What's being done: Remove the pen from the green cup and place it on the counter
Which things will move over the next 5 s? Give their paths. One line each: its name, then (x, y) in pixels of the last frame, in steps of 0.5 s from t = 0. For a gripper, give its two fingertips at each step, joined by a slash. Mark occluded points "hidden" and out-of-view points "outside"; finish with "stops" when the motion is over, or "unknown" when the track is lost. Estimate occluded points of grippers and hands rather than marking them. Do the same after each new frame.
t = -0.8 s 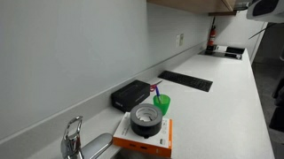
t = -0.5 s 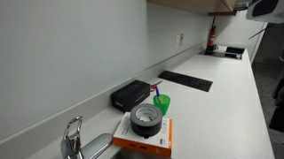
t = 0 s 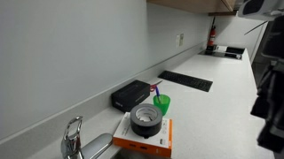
pen with blue cap: (160, 99) (160, 99) (160, 99) (160, 99) (160, 99) (160, 99) (160, 99) (160, 99) (160, 99) (160, 99) (166, 95)
black robot gripper: (265, 147)/(257, 115) (226, 112)/(230, 95) (187, 78)/(203, 74) (172, 78)/(189, 74) (160, 82)/(177, 78) (156, 84)/(173, 80) (153, 86)/(171, 82) (154, 88)/(167, 85) (155, 91)/(164, 88) (156, 92)/(160, 91) (162, 86)/(165, 85)

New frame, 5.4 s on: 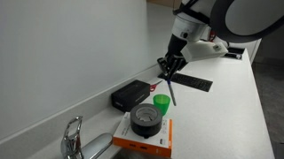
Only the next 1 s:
pen with blue cap: (171, 91) (192, 105) (204, 112)
black robot gripper: (167, 80)/(170, 79) (185, 94)/(188, 93) (195, 102)/(198, 101)

